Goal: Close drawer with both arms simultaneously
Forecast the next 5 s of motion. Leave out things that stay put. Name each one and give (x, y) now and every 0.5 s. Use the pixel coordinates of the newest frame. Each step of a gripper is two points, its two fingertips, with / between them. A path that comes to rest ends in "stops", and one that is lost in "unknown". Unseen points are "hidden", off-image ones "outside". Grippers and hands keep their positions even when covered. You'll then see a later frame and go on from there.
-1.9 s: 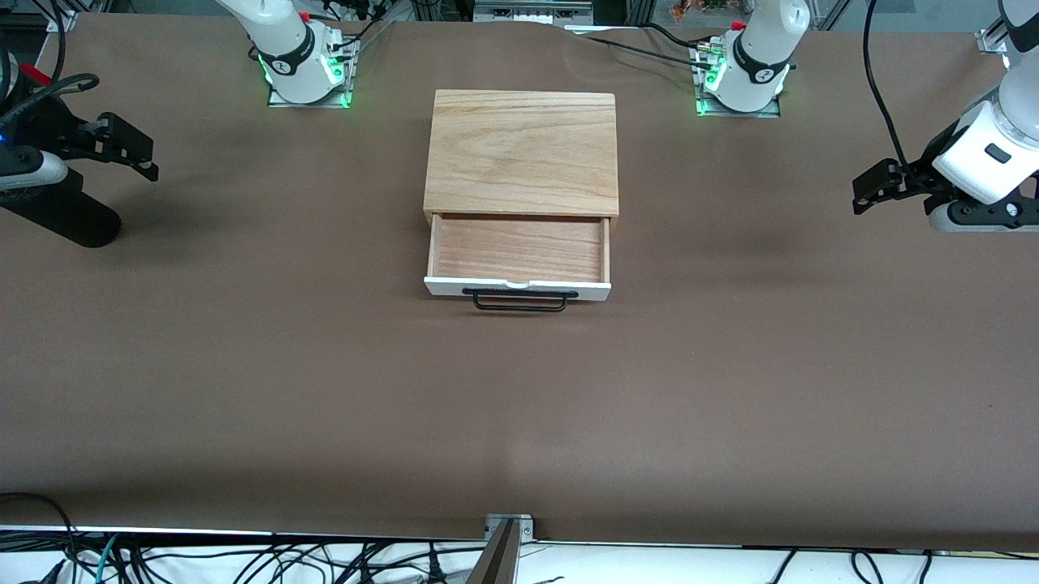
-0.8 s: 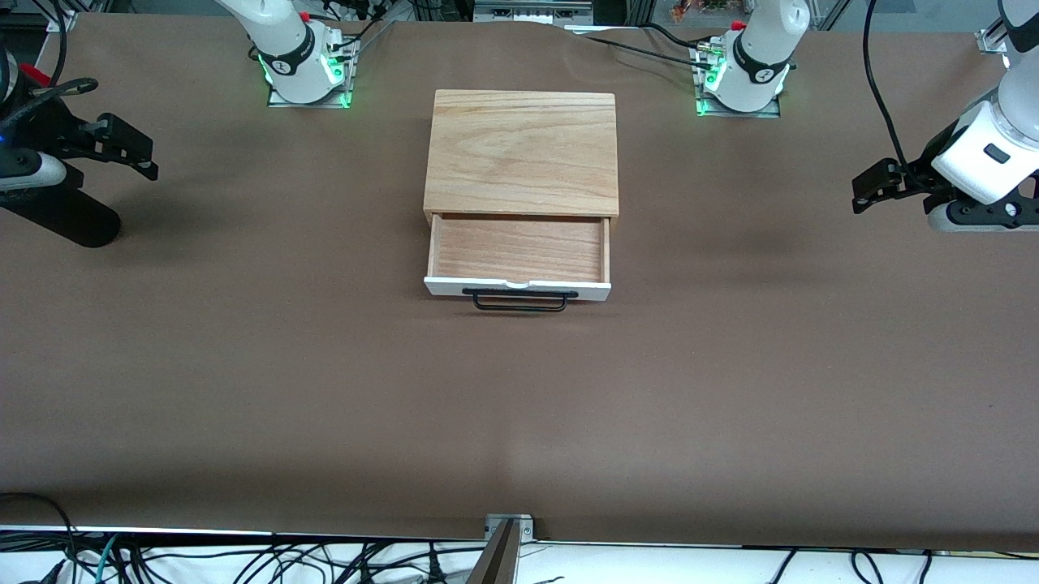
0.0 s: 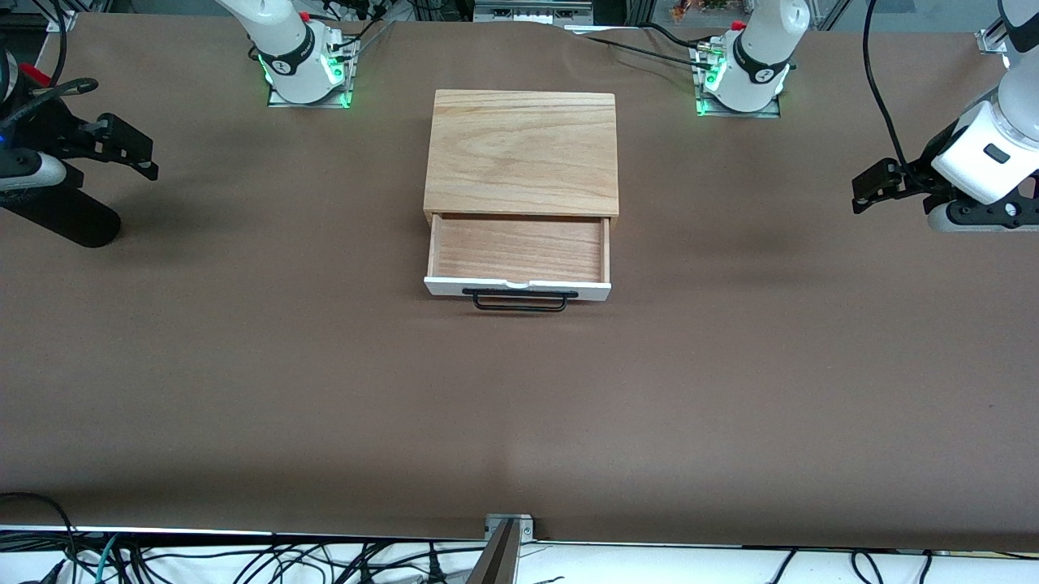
robot's left gripper: (856, 207)/(922, 207) (856, 206)/(922, 206) (848, 204)/(913, 205) (781, 227)/(838, 234) (698, 280)/(749, 289) (626, 305)/(675, 312) (590, 318)/(636, 325) (579, 309)/(624, 316) (578, 302)/(622, 309) (574, 299)/(618, 306) (571, 295)/(615, 303)
robot's right gripper: (84, 182)/(152, 175) (84, 182)/(152, 176) (83, 185)/(151, 179) (134, 215)/(197, 206) (242, 252)/(295, 236) (346, 309)/(388, 294) (379, 332)/(416, 319) (416, 321)/(452, 306) (423, 323)/(457, 309) (431, 315)/(465, 300) (429, 304)/(462, 289)

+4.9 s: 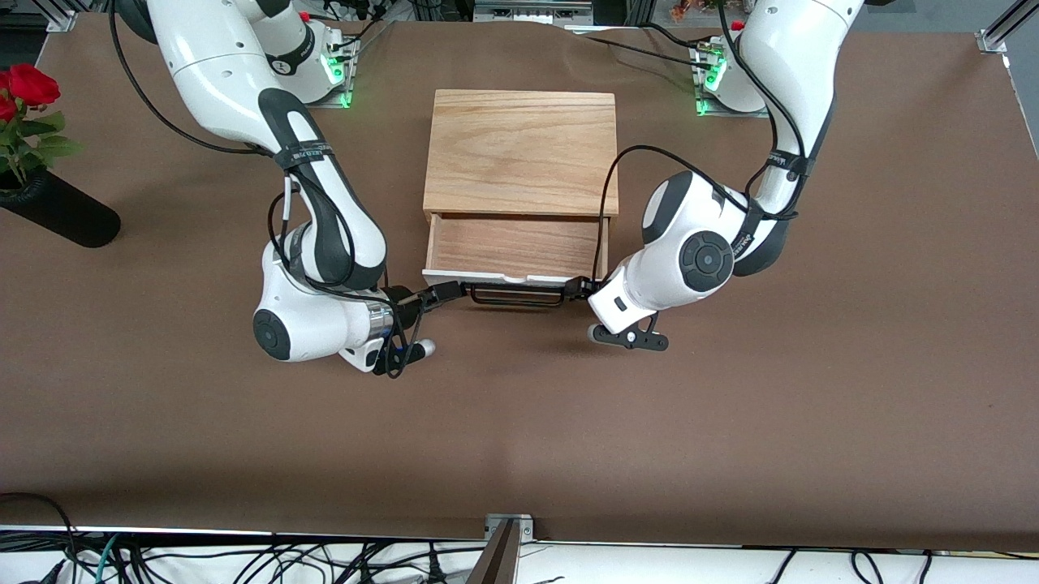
white-fronted wooden drawer: (516, 250) (517, 240) (518, 226) (520, 215) (520, 208) (521, 201) stops
robot's left gripper: (572, 296)/(616, 304) (568, 288)/(612, 296) (572, 270)/(615, 279) (568, 250)/(611, 259) (572, 233)/(614, 241) (574, 225)/(617, 233) (582, 234)/(626, 242) (625, 272)/(674, 280) (673, 277)/(727, 284) (776, 247)/(840, 250) (843, 211)/(914, 214)
robot's right gripper: (429, 306)/(463, 291) (426, 292)/(459, 278) (426, 275)/(458, 261) (426, 257)/(457, 243) (425, 240)/(456, 226) (425, 237)/(456, 223) (418, 249)/(448, 234) (371, 289)/(401, 275) (296, 300)/(335, 281) (174, 271)/(235, 248) (115, 222)/(183, 202)

